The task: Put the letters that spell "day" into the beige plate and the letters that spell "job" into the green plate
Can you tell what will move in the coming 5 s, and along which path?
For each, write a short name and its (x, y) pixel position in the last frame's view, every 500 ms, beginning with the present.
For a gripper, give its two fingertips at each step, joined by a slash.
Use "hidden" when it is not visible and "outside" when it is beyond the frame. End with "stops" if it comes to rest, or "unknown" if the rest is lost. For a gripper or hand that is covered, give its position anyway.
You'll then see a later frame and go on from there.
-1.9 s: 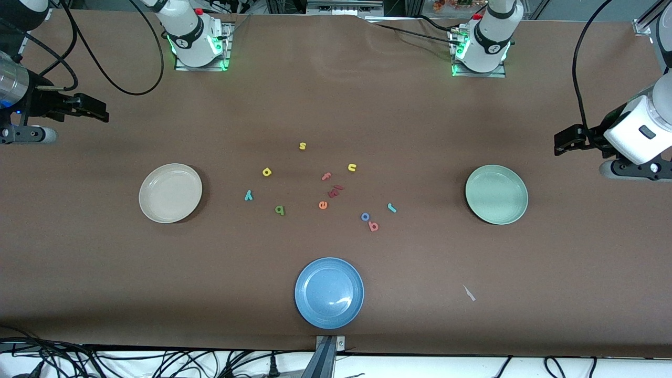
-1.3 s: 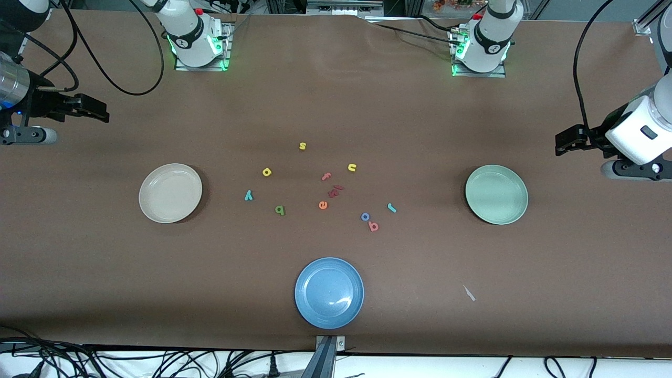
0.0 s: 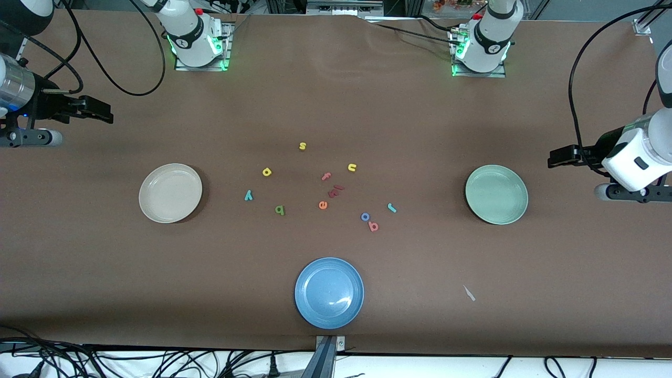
robot's left gripper: (550, 163)/(589, 165) (549, 167)/(587, 168) (548, 173)/(586, 175) (548, 174)/(586, 175) (534, 174)/(571, 176) (490, 183)/(523, 174) (456, 208)/(482, 190) (412, 213)/(429, 192) (392, 214)/(405, 197) (385, 216)/(397, 202) (388, 213)/(394, 205)
robot's right gripper: (71, 120)/(111, 120) (74, 122)/(113, 122) (75, 121)/(114, 121) (90, 121)/(129, 119) (113, 121)/(152, 116) (134, 121)/(172, 118) (158, 132)/(194, 130) (195, 159)/(226, 156) (226, 181)/(254, 180) (232, 193)/(259, 192) (234, 198)/(258, 197)

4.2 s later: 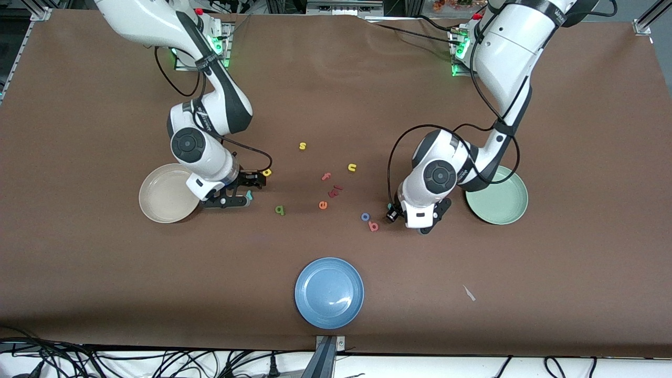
teal letter y: (249, 195) (249, 195) hidden hidden hidden hidden hidden hidden hidden (182, 195) hidden
teal letter j: (392, 208) hidden hidden hidden (479, 193) (509, 193) (509, 194) (507, 193) hidden (507, 193) (507, 193)
robot's left gripper: (388, 215)/(402, 199) (387, 215)/(396, 204) (390, 213)/(394, 210) (406, 211)/(407, 209) (471, 196)/(473, 195) (511, 192)/(513, 192) (510, 193)/(514, 192) (498, 202)/(519, 195) (436, 210)/(459, 192) (382, 224)/(399, 203) (360, 224)/(376, 203)
robot's right gripper: (231, 188)/(259, 187) (232, 195)/(258, 195) (236, 198)/(257, 198) (240, 199)/(254, 199) (243, 199)/(251, 199) (244, 200)/(251, 200) (211, 200)/(219, 200) (181, 193)/(189, 192) (172, 189)/(180, 189) (163, 191)/(188, 188) (196, 192)/(224, 191)

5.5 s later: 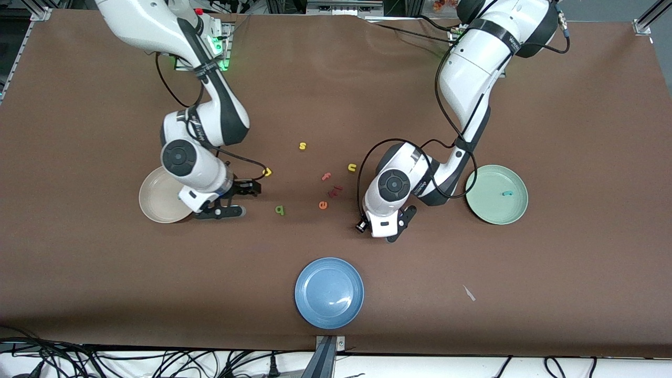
green letter a: (279, 210) (279, 210) (279, 210) hidden hidden hidden hidden hidden hidden hidden (184, 181)
robot's left gripper: (361, 225)/(373, 210) (357, 222)/(367, 211) (360, 224)/(368, 213) (362, 222)/(366, 216) (392, 218)/(397, 212) (471, 207)/(478, 203) (493, 197)/(500, 194) (482, 196)/(498, 190) (449, 210)/(472, 192) (387, 227)/(408, 209) (366, 225)/(388, 213)
robot's right gripper: (225, 196)/(254, 194) (249, 204)/(277, 201) (259, 210)/(287, 207) (265, 212)/(290, 209) (270, 213)/(287, 211) (274, 213)/(283, 212) (274, 213)/(282, 212) (254, 215)/(262, 215) (198, 200)/(207, 199) (165, 187)/(173, 185) (163, 185)/(187, 181)

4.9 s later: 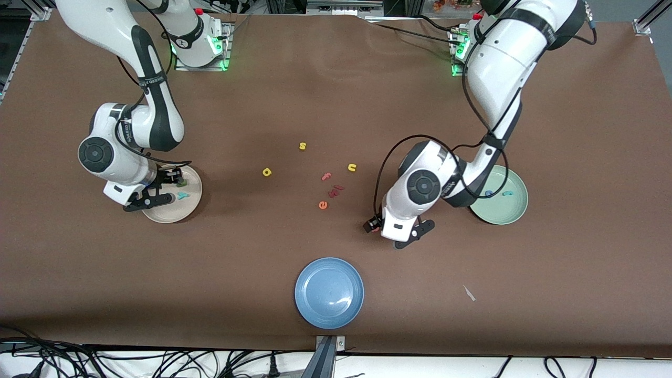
robot's left gripper: (370, 226)/(391, 213) (366, 232)/(386, 222) (362, 230)/(383, 224) (368, 228)/(383, 224) (372, 228)/(379, 226) (390, 222)/(397, 220) (463, 201)/(471, 198) (503, 188)/(511, 186) (493, 182)/(501, 180) (509, 195)/(535, 188) (560, 205)/(596, 195)
robot's right gripper: (161, 186)/(179, 182) (195, 180)/(223, 181) (230, 175)/(257, 181) (245, 174)/(270, 180) (251, 171)/(276, 177) (254, 172)/(274, 177) (259, 172)/(273, 176) (263, 172)/(273, 175) (266, 174)/(274, 176) (238, 179)/(247, 181) (195, 181)/(205, 181)

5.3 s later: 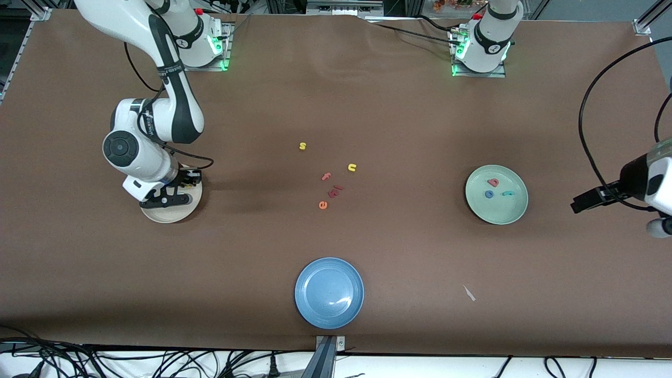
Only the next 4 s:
robot's left gripper: (574, 207)/(612, 197) (571, 201)/(611, 191) (571, 201)/(611, 191) (561, 181)/(605, 173) (546, 168)/(590, 160) (537, 171)/(580, 163) (517, 167)/(559, 162) stops
robot's right gripper: (183, 185)/(192, 184) (170, 186)/(195, 184) (187, 175)/(218, 176) (186, 162)/(218, 163) (156, 147)/(191, 147) (109, 123)/(148, 121) (72, 118)/(113, 119) (70, 126)/(112, 125) (74, 127)/(115, 127)

